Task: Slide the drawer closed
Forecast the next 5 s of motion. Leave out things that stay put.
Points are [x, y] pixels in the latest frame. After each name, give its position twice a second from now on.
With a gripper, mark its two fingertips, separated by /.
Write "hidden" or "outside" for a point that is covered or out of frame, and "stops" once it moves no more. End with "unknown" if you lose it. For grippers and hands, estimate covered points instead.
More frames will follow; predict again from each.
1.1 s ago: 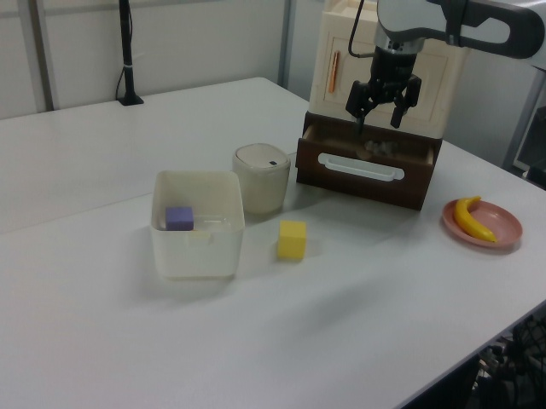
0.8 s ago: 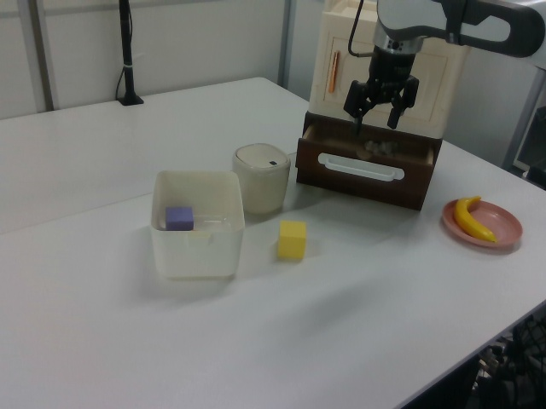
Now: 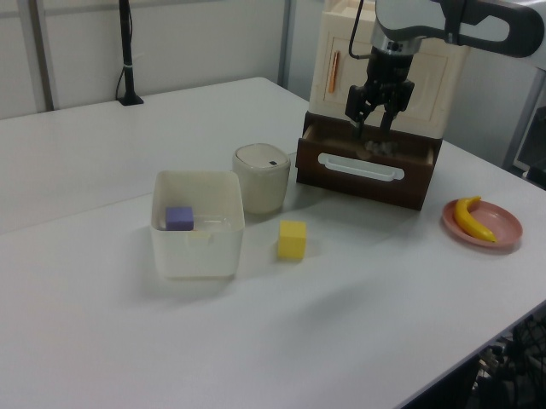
brown drawer with white handle: [365, 162] [365, 162] [365, 162] [365, 162] [365, 162] [365, 162] [365, 160] [367, 154] [370, 146] stops
gripper: [383, 131]/[357, 137] [369, 145]/[368, 145] [348, 175]/[348, 175] [347, 195]/[347, 195] [346, 197]/[346, 197] [347, 177]/[346, 177] [348, 174]/[347, 173] [354, 166]/[354, 165] [370, 159]/[370, 159] [375, 156]/[375, 156] [370, 156]/[370, 156]

